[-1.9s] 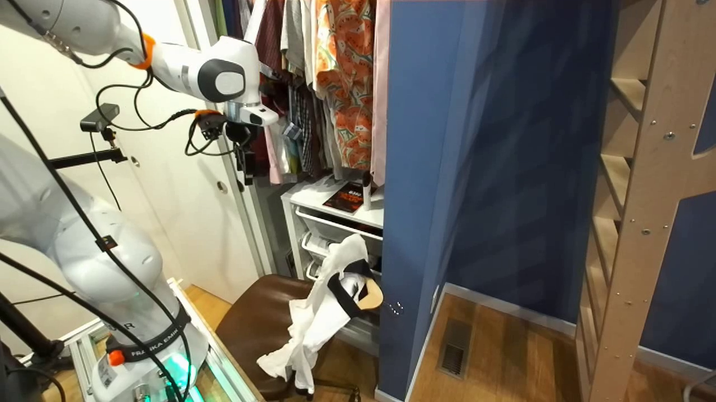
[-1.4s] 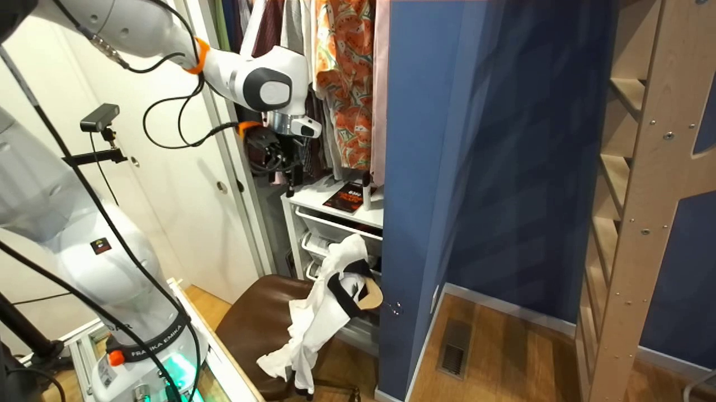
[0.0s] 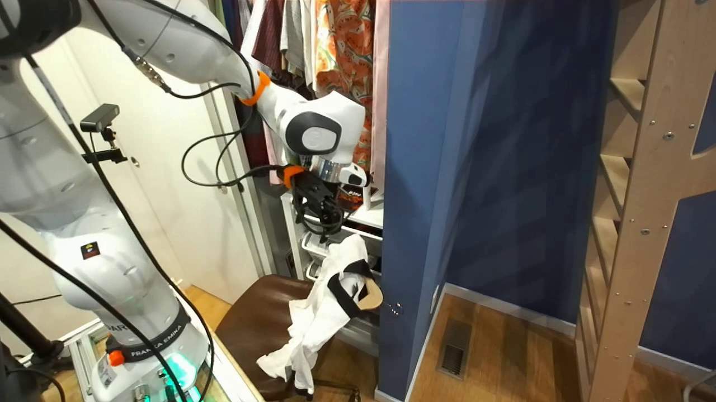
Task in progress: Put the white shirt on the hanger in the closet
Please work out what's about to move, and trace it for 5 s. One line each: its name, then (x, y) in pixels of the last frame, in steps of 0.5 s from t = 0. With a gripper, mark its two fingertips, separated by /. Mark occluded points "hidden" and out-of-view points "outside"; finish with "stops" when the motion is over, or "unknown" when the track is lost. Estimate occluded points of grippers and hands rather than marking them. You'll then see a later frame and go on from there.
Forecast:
gripper: (323, 242)/(301, 224) (336, 274)/(310, 252) (338, 278)/(313, 255) (338, 278)/(313, 255) (336, 304)/(310, 279) (332, 326)/(305, 300) (332, 326)/(305, 300) (325, 326)/(301, 302) (331, 338)/(308, 315) (332, 338)/(309, 315) (339, 339)/(318, 316)

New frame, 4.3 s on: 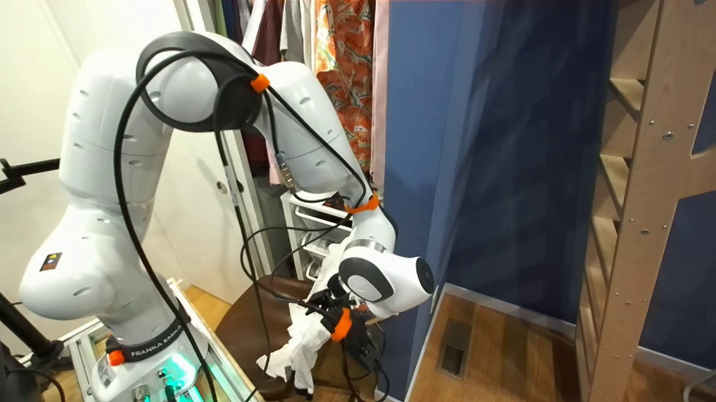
gripper: (331, 338)/(308, 315) (335, 338)/(313, 315) (340, 337)/(320, 314) (336, 335)/(321, 317) (331, 328)/(326, 320) (330, 322)/(327, 318) (331, 314)/(327, 310) (327, 296)/(322, 293) (322, 280)/(316, 278) (323, 258)/(317, 257) (318, 250)/(312, 249)

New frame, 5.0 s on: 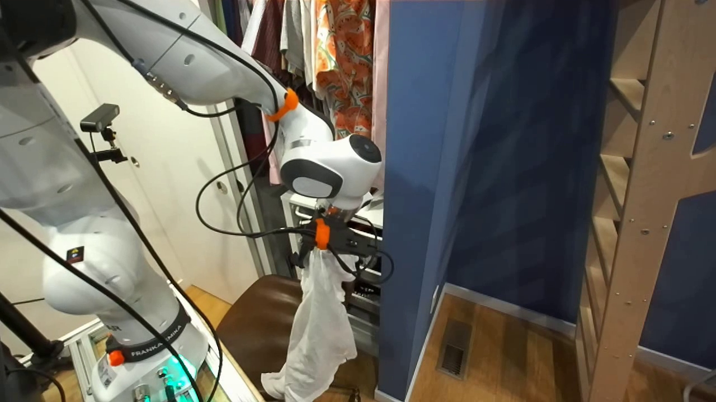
white shirt with black trim on a wooden hanger: (321, 314) (322, 312) (328, 288) (336, 264) (342, 245) (347, 228) (349, 205) (348, 184) (345, 166) (339, 156) (341, 142)
gripper: (318, 250)/(312, 249) (319, 246)/(313, 244) (335, 216)/(329, 214) (345, 187)/(339, 185) (352, 165)/(346, 163) (353, 143)/(346, 142) (355, 123)/(348, 122) (351, 101)/(344, 101) (345, 82)/(338, 81) (338, 72)/(331, 72) (336, 61)/(329, 61)

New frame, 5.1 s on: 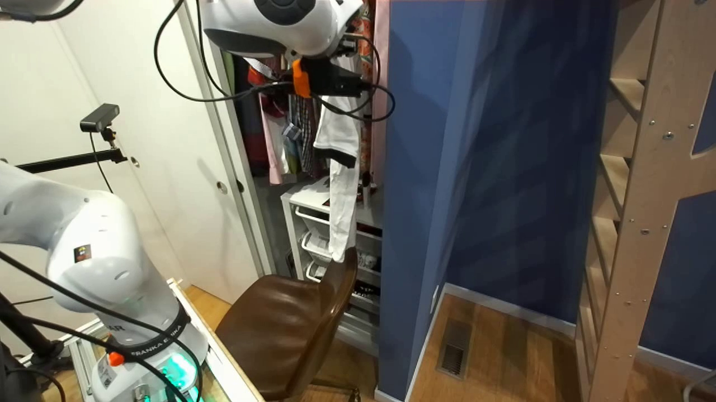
white shirt with black trim on a wooden hanger: (341, 141) (343, 110) (342, 92) (343, 90) (345, 90) (351, 79) (356, 68) (360, 62) stops
gripper: (335, 55)/(328, 55) (334, 10)/(327, 11) outside outside outside outside outside outside outside outside outside

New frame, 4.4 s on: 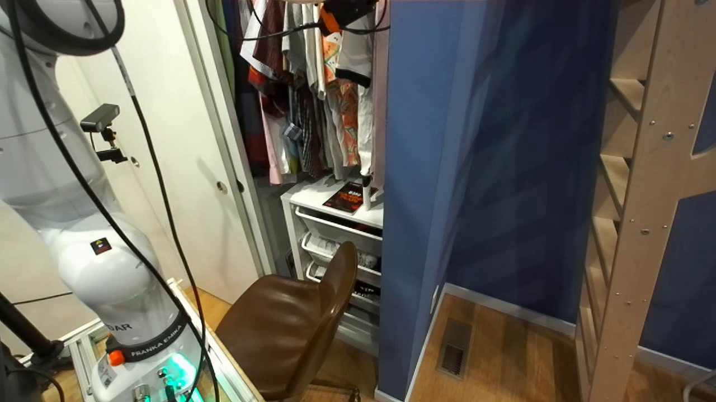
white shirt with black trim on a wooden hanger: (360, 69) (363, 65) (367, 61) (369, 58) (370, 58) (371, 58) (371, 59) (369, 60) (365, 59) stops

